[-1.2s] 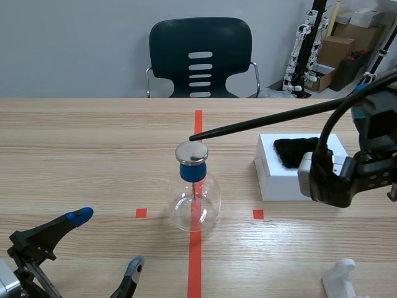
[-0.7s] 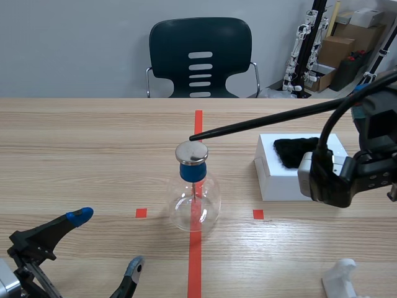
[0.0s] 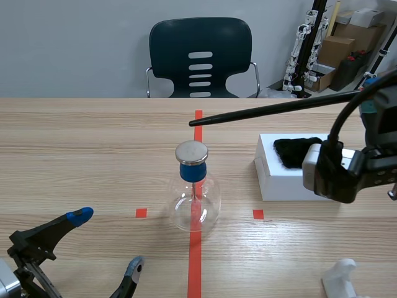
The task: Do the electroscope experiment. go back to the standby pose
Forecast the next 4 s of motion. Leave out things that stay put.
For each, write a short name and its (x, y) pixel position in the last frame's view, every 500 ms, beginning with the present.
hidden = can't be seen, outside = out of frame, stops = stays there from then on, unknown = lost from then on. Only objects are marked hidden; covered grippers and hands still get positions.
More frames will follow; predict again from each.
black rubber rod: (285, 107) (294, 126) (300, 163) (304, 197) (306, 205) (306, 205) (306, 205) (306, 204) (306, 201)
robot's right gripper: (369, 94) outside outside outside outside outside outside outside outside

